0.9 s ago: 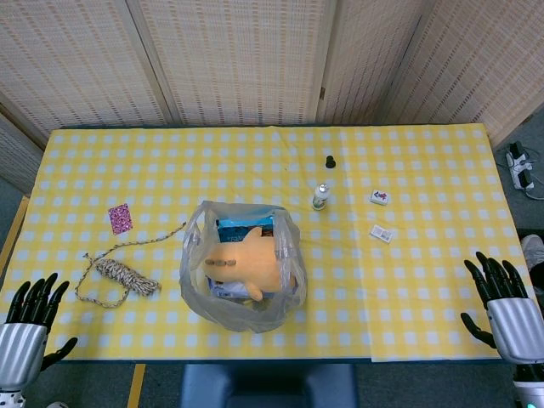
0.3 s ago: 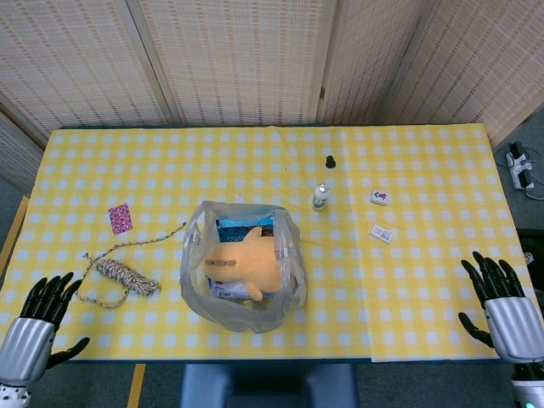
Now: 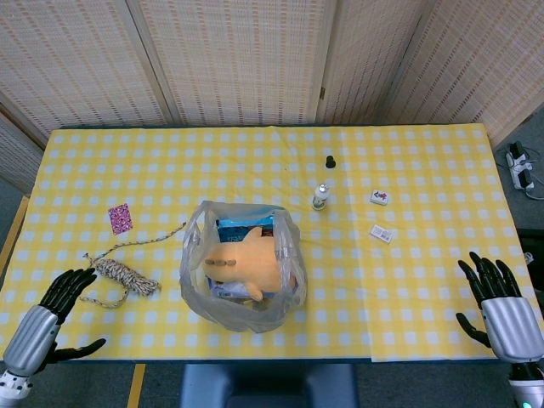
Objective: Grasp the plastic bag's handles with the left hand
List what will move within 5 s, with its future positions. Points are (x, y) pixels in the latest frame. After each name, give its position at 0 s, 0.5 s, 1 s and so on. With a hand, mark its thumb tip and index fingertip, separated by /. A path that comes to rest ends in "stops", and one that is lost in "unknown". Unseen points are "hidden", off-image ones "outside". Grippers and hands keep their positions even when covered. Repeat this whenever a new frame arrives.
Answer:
translucent plastic bag with contents: (243, 265) (243, 265) (243, 265) (243, 265) (245, 267) (251, 272) (252, 273) (252, 274) stops
left robot hand: (105, 341)/(95, 276) (128, 324)/(132, 250) (150, 326)/(165, 251) (165, 333)/(182, 259) (183, 339)/(210, 263) (200, 346)/(236, 270) (208, 343)/(244, 268) (218, 347)/(260, 273) (230, 356)/(277, 284) (239, 359)/(289, 292) (246, 360)/(302, 293)

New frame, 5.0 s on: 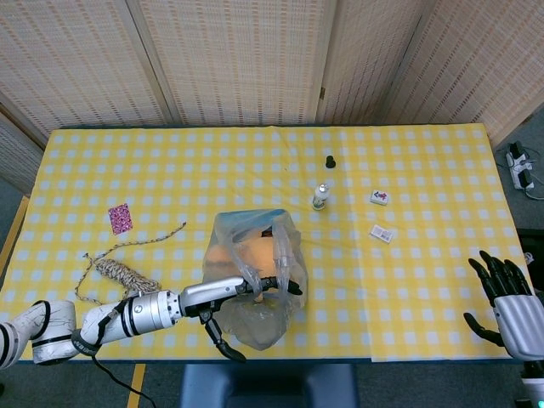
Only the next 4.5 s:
translucent plastic bag with contents: (255, 275) (255, 271) (255, 269) (254, 269) (254, 269) (254, 270) (253, 270) (251, 271) (239, 289) (231, 299)
left robot hand: (246, 360)/(302, 293) (246, 350)/(304, 278) (256, 336)/(309, 256) (263, 331)/(316, 257) (267, 322)/(318, 249) (267, 326)/(324, 253) (265, 317)/(305, 265) (269, 272)/(279, 275) (251, 266)/(260, 267) (241, 262)/(249, 263)
right robot hand: (465, 314)/(469, 259) (464, 314)/(468, 260) (464, 315)/(468, 261) (463, 315)/(466, 261) (463, 315)/(466, 261) (463, 315)/(466, 261) (464, 316)/(466, 261) (464, 318)/(465, 262) (462, 322)/(463, 266) (461, 324)/(462, 268)

